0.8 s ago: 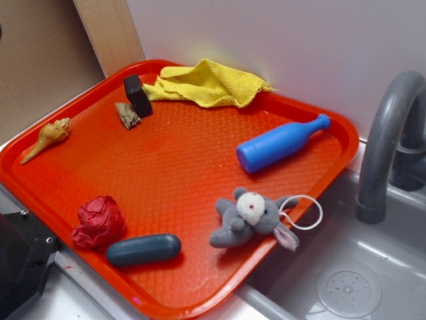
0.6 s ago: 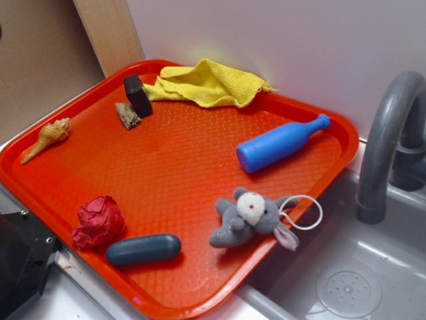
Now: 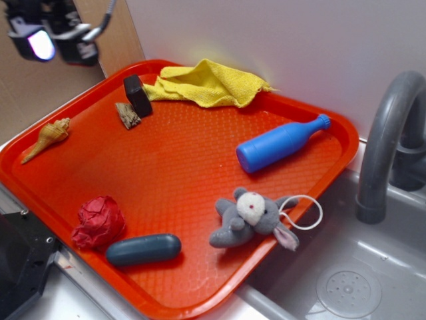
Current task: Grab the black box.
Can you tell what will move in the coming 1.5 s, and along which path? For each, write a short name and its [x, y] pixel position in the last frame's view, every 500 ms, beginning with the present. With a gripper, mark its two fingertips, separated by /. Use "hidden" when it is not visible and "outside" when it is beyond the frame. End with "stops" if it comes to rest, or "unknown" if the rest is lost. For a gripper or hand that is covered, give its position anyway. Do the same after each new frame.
robot's right gripper: [44, 56]/[80, 60] [97, 84]/[138, 72] [118, 98]/[153, 90] [115, 77]/[142, 75]

